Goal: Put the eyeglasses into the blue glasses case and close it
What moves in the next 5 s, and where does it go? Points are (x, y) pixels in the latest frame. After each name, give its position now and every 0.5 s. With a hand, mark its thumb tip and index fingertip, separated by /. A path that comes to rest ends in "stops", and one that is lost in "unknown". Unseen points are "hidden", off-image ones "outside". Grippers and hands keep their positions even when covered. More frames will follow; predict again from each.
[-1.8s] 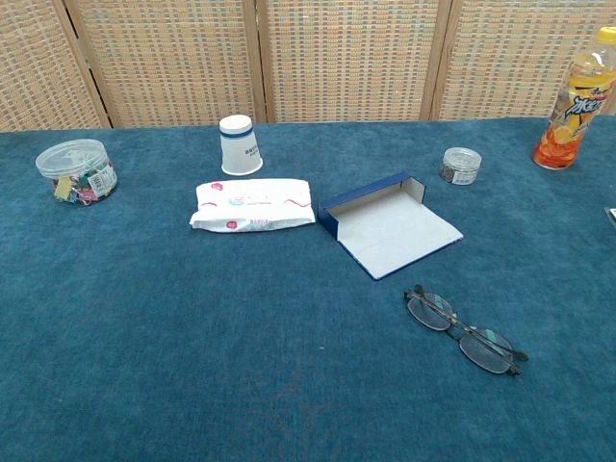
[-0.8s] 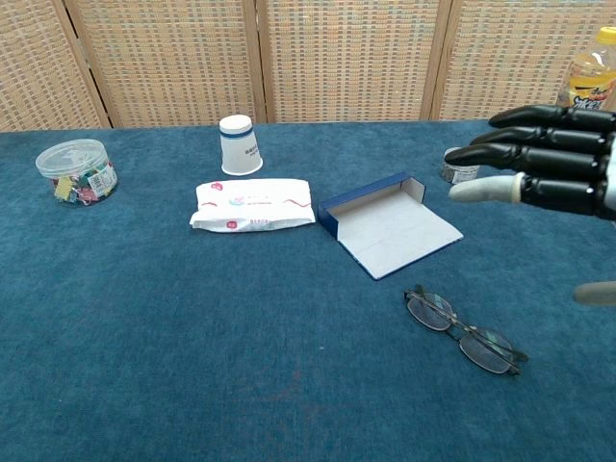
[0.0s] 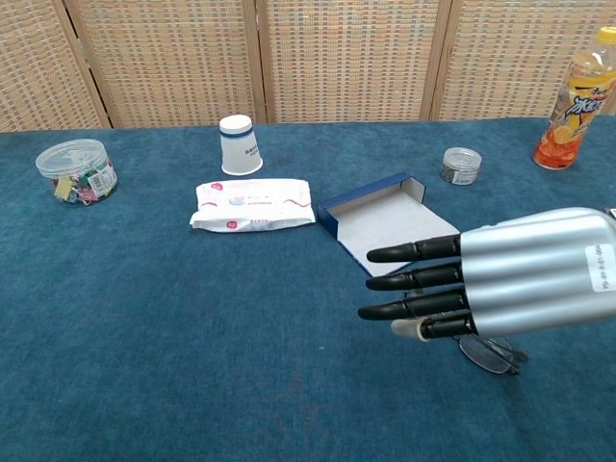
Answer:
dark-framed eyeglasses: (464, 331) (465, 331) (470, 329) (487, 332) (484, 309) (457, 225) (425, 189) (386, 203) (374, 220) (384, 224) (386, 225)
five-fingered robot hand: (500, 320)/(393, 326) (491, 339)/(427, 332) (489, 337)/(455, 339) (491, 336)/(475, 337) (487, 312)/(475, 312) (455, 228)/(455, 221) (428, 194)/(428, 185) (391, 207)/(390, 198) (380, 222)/(377, 212) (390, 221)/(384, 210) (381, 205)/(359, 177)

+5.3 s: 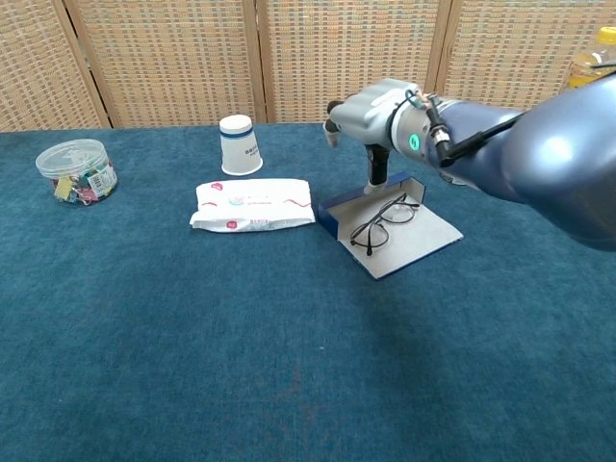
five-fingered robot hand: (369, 191)/(333, 145) (393, 172)/(346, 181) (393, 223)/(342, 233) (386, 251)/(339, 253) (397, 245)/(355, 246) (402, 232)/(361, 232) (398, 222)/(351, 204) (424, 242)/(358, 182) (414, 255)/(357, 204) (423, 258)/(372, 216) (425, 263)/(378, 223)

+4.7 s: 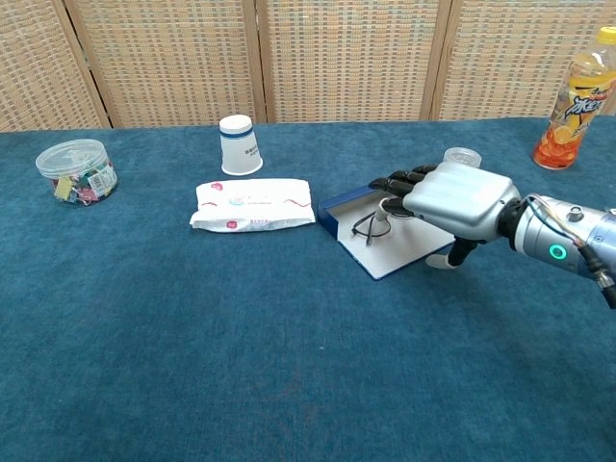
dark-framed eyeglasses: (387, 216) (387, 216) (385, 217) (379, 213) (374, 210) (374, 210) (379, 213) (392, 221) (410, 237) hidden hidden
blue glasses case: (387, 223) (387, 223) (387, 223) (379, 214) (372, 206) (372, 206) (379, 210) (393, 217) (411, 231) (418, 243) (417, 242)
five-fingered robot hand: (426, 260)/(378, 220) (424, 265)/(378, 225) (420, 263)/(376, 224) (409, 235)/(376, 213) (399, 211)/(375, 201) (399, 211)/(387, 208) (404, 207)/(393, 204) (417, 205)/(407, 201) (434, 209)/(424, 205) (428, 214)/(419, 210) (422, 227)/(397, 209)

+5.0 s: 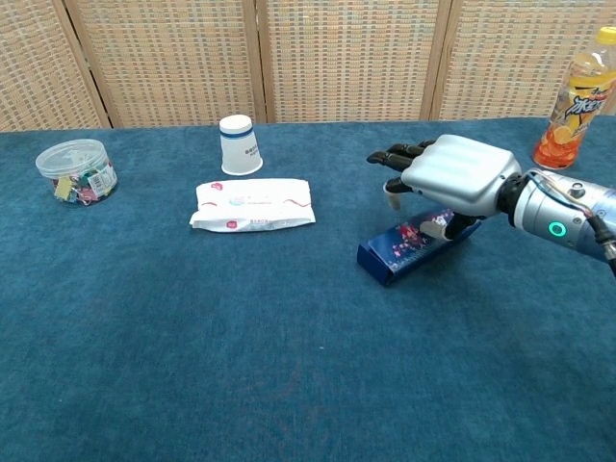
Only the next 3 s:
five-fingered robot hand: (422, 227)/(397, 209) (423, 221)/(375, 173) (439, 222)/(367, 152) (463, 251)/(373, 196) (447, 261)/(375, 222) (429, 256)/(393, 223) (441, 258)/(359, 196)

